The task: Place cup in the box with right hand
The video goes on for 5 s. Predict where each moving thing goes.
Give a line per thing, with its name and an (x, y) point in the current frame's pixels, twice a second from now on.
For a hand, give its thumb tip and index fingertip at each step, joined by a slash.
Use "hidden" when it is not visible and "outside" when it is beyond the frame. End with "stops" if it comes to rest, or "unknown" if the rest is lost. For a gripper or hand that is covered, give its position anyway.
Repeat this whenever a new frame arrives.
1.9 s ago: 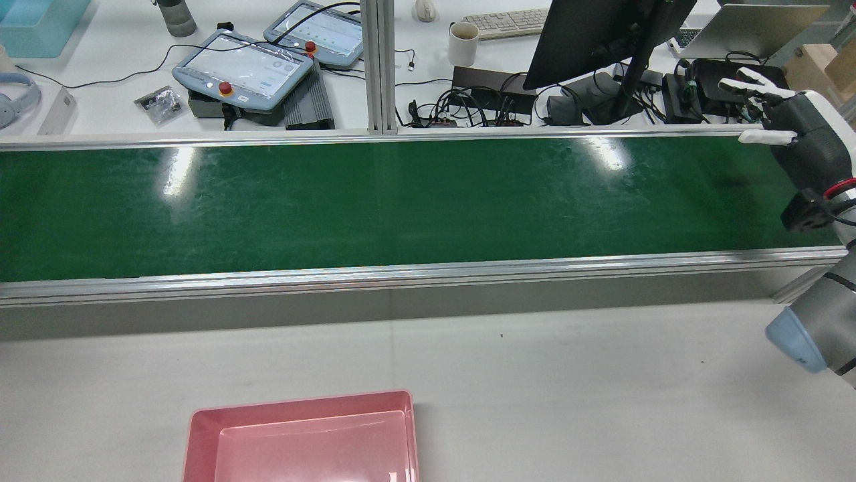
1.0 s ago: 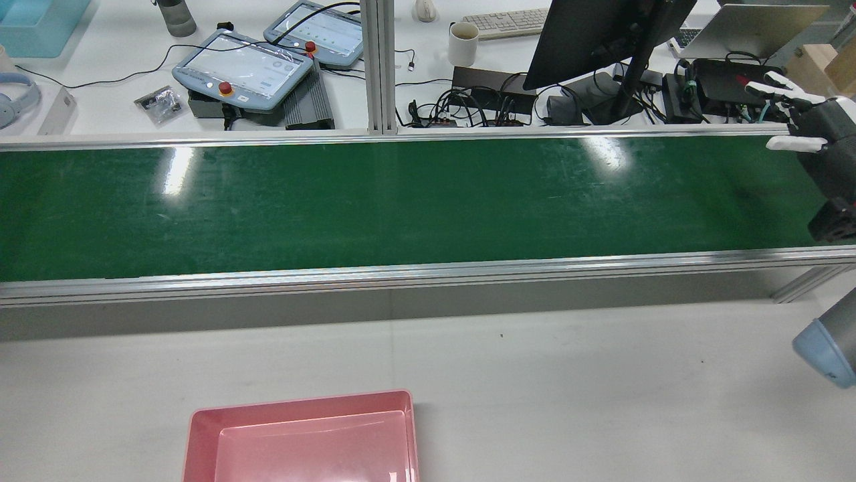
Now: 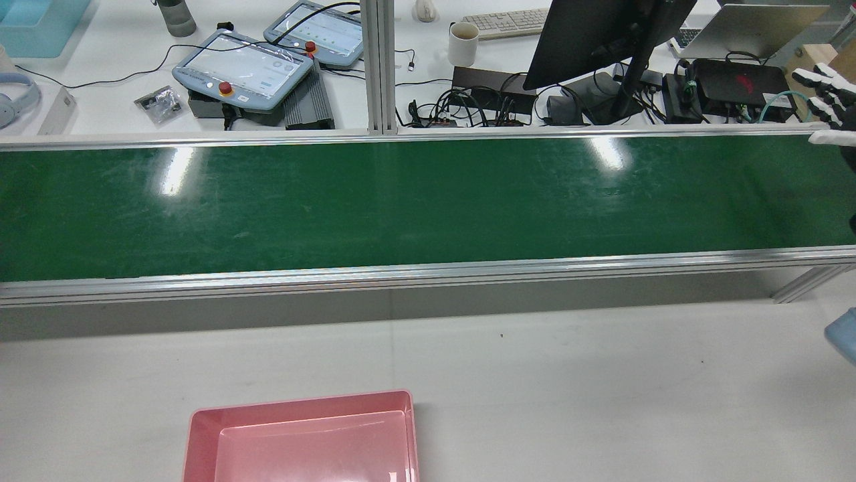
blue plastic cup: hidden hidden (3, 194) (24, 185) (57, 183) (91, 181) (124, 180) (153, 179) (193, 177) (234, 176) (265, 175)
right robot hand: (811, 138)/(793, 74) (833, 109)/(807, 53) (831, 92)/(813, 40) (809, 86)/(807, 36) (809, 73)/(805, 32) (813, 81)/(811, 33) (809, 92)/(809, 39) (806, 88)/(800, 45) (820, 104)/(806, 43) (809, 112)/(792, 51) (776, 125)/(754, 66)

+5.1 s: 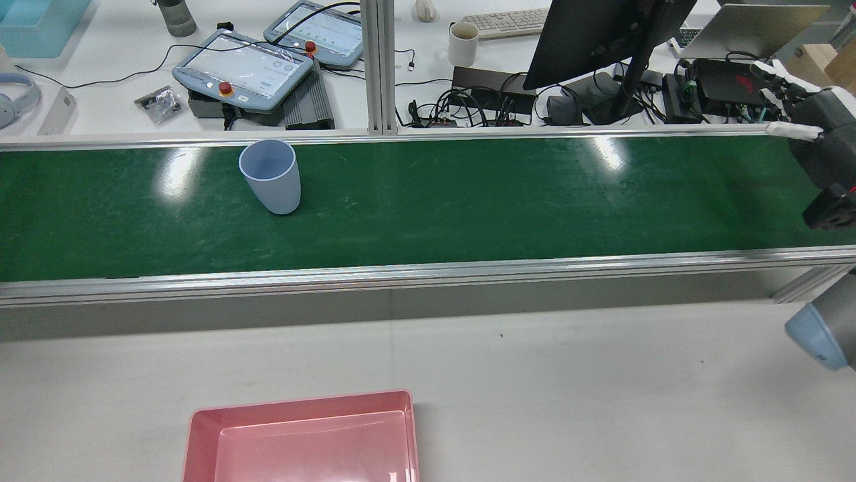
blue plastic cup: (272, 175) (305, 174) (345, 173) (364, 173) (414, 171) (442, 171) (474, 169) (506, 168) (543, 168) (579, 167) (605, 166)
right robot hand: (766, 129)/(742, 70) (755, 137)/(742, 75) (753, 143)/(747, 79) (751, 152)/(747, 85) (733, 170)/(724, 98) (734, 170)/(724, 98) (733, 170)/(723, 98) (728, 173)/(718, 100) (722, 176)/(711, 104) (716, 180)/(704, 108) (711, 183)/(699, 110)

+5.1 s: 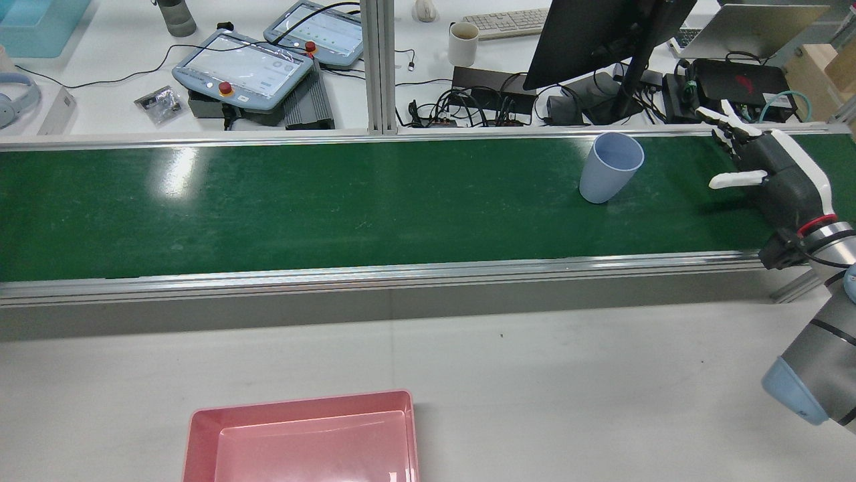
blue plastic cup: (611, 166) (633, 166) (671, 166) (700, 163) (712, 159) (714, 137) (677, 123) (593, 187) (503, 281) (413, 374) (377, 421)
right robot hand: (710, 183)/(698, 110) (709, 185)/(695, 110) (704, 186)/(691, 113) (697, 182)/(686, 114) (685, 169)/(680, 124) (683, 147)/(672, 110) (645, 142)/(627, 91) (563, 215)/(539, 158) (476, 317)/(444, 257) (390, 418)/(349, 355) (355, 470)/(314, 396)

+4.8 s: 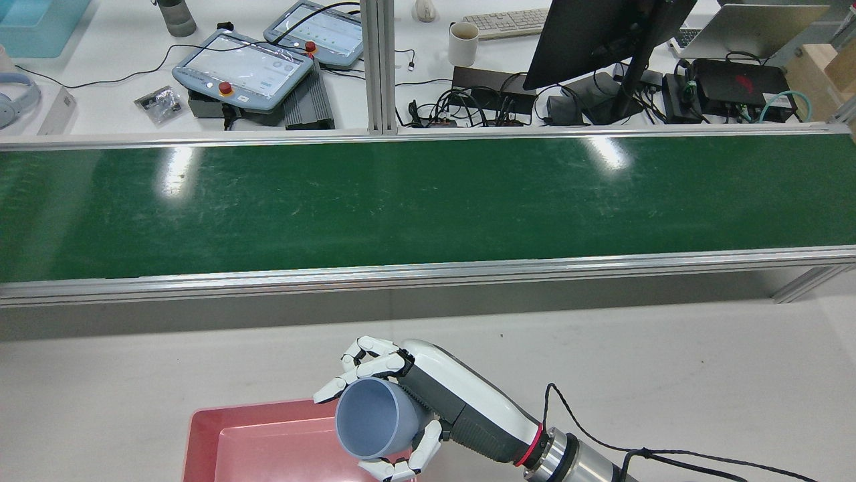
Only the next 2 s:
blue plastic cup: (380, 418) (374, 426) (358, 466) (361, 468) (361, 456)
right robot hand: (360, 463)/(316, 399) (349, 479)/(312, 392) (381, 481)/(312, 405) (426, 391)/(376, 294) (557, 241)/(532, 155)

